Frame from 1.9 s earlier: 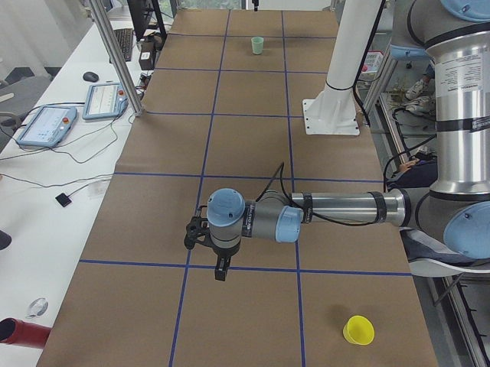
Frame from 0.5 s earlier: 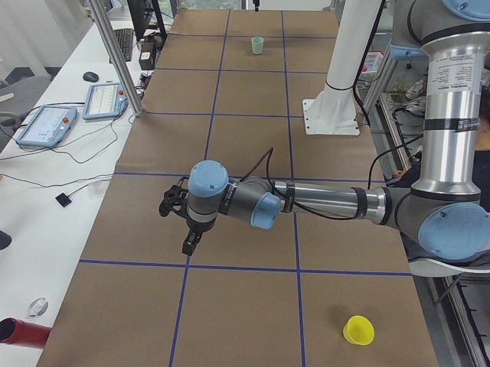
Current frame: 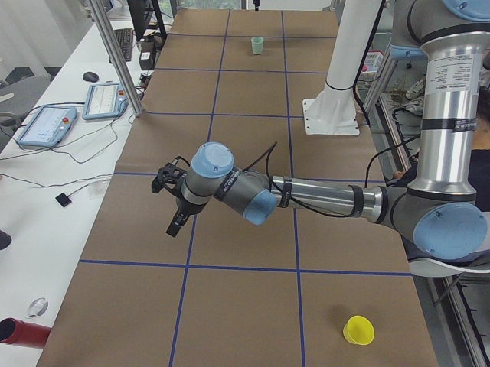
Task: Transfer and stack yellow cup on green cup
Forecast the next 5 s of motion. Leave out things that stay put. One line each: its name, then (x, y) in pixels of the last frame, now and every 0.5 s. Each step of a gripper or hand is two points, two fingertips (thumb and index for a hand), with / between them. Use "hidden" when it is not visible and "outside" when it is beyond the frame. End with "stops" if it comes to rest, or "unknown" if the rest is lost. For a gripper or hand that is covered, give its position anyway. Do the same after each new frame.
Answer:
robot's left gripper: (172, 232)/(187, 209) (157, 223)/(166, 202) (168, 237)/(167, 218) (193, 272)/(179, 254) (222, 287)/(198, 276) (263, 300)/(234, 301) (300, 310)/(271, 323) (325, 303)/(302, 324) (339, 299)/(323, 323) (341, 294)/(329, 319) (344, 306)/(332, 332)

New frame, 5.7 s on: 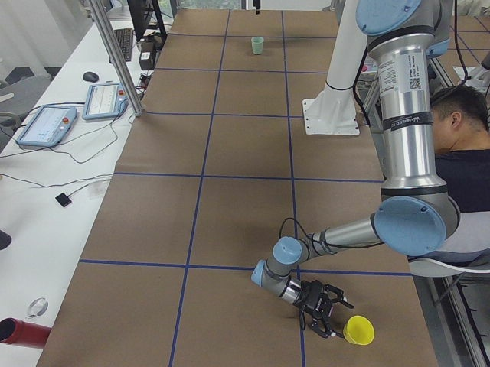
yellow cup: (358, 330) (358, 330) (358, 330) (359, 332) (361, 337) (364, 344) (351, 351) (325, 358) (298, 364) (268, 362) (237, 340)
robot's left gripper: (353, 310)/(344, 337) (358, 316)/(350, 344) (364, 323)/(357, 352) (367, 327)/(360, 356) (368, 330)/(362, 355) (371, 336)/(364, 357) (379, 355)/outside outside outside outside (239, 364)/(222, 350)

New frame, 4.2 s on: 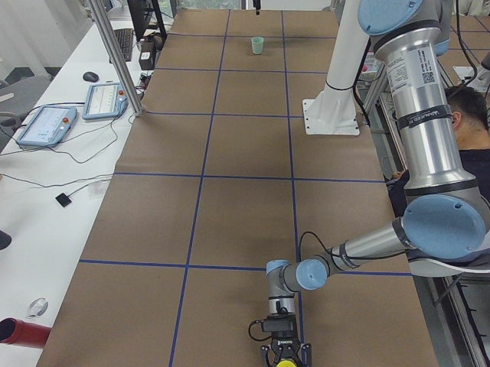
yellow cup: (286, 365) (253, 358) (224, 322) (194, 284) (171, 244) (176, 197) (192, 167) (208, 137) (212, 127) (216, 118) (222, 106)
person's hand: (399, 175)/(394, 176) (399, 175)/(394, 176) (399, 175)/(394, 176) (399, 175)/(395, 176) (400, 175)/(395, 176) outside outside (401, 174)/(397, 175) (400, 174)/(395, 175) (399, 174)/(394, 174) (406, 169)/(404, 169)
robot's left gripper: outside outside/(245, 365) (217, 351)/(205, 332) (177, 300)/(174, 279) (165, 251)/(169, 232) (173, 200)/(183, 186) (189, 172)/(204, 163) (201, 142)/(218, 138) (207, 129)/(223, 129) (208, 122)/(224, 123) (220, 105)/(234, 104)
robot's right gripper: (258, 16)/(255, 9) (258, 16)/(255, 9) (258, 16)/(255, 9) (257, 16)/(255, 9) (257, 16)/(255, 9) (257, 15)/(254, 8) (253, 15)/(250, 8) (250, 15)/(247, 9) (246, 14)/(242, 9) (242, 14)/(239, 10) (234, 13)/(233, 10)

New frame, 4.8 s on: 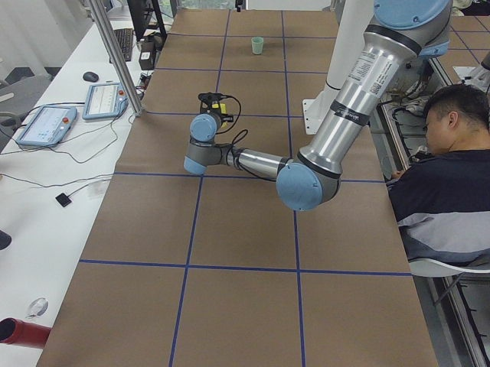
yellow cup: (218, 114) (227, 97) (236, 82) (237, 81) (238, 80) (240, 79) (240, 78) (241, 78) (242, 78) (243, 78) (231, 64)
person's hand: (399, 174)/(394, 174) (415, 164)/(417, 162) (430, 154)/(438, 151) (426, 154)/(433, 150) (423, 154)/(429, 149) (420, 154)/(425, 148) (421, 154)/(425, 149) (421, 155)/(423, 149) (411, 161)/(410, 157) (400, 174)/(395, 175) (401, 174)/(395, 175)
robot's left gripper: (213, 114)/(228, 114) (226, 95)/(239, 94) (228, 85)/(242, 84) (230, 81)/(243, 81) (231, 81)/(244, 80) (232, 80)/(245, 79) (232, 81)/(245, 80) (233, 81)/(246, 80) (235, 81)/(248, 80) (234, 80)/(251, 79) (229, 81)/(247, 78)
robot's right gripper: (238, 13)/(236, 9) (229, 18)/(229, 16) (228, 36)/(230, 35) (234, 54)/(237, 51) (233, 65)/(237, 62) (237, 73)/(240, 68) (238, 76)/(241, 70) (239, 80)/(242, 74) (241, 79)/(242, 78) (242, 78)/(242, 78) (242, 71)/(242, 71)

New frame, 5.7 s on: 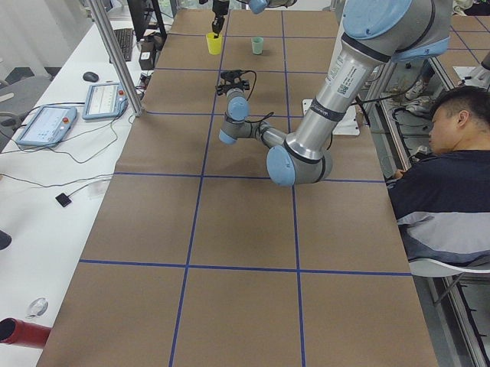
yellow cup: (214, 44) (212, 25) (218, 18) (224, 13) (229, 13) (234, 12) (239, 13) (244, 15) (248, 21) (253, 28) (255, 33)
robot's left gripper: (222, 84)/(240, 81) (197, 96)/(216, 91) (170, 118)/(190, 110) (163, 169)/(182, 158) (143, 217)/(166, 204) (135, 254)/(160, 237) (173, 291)/(191, 267) (213, 284)/(218, 255) (221, 274)/(225, 246) stops
robot's right gripper: (216, 41)/(217, 41) (213, 22)/(214, 22) (221, 14)/(221, 13) (224, 10)/(224, 10) (226, 9)/(226, 9) (235, 10)/(235, 10) (241, 11)/(241, 11) (244, 12)/(244, 12) (251, 20)/(251, 19) (255, 27)/(255, 27) (255, 31)/(255, 31)

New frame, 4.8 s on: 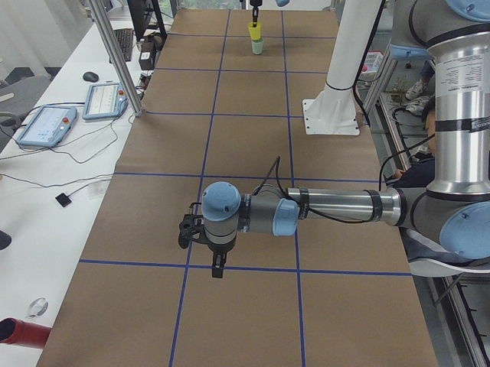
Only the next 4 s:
yellow cup: (255, 31) (256, 36) (257, 40) stops
robot's right gripper: (255, 29)/(255, 29) (256, 32)/(256, 31) (255, 33)/(255, 29) (254, 29)/(254, 23) (249, 13)/(247, 6) (249, 9)/(248, 2) stops

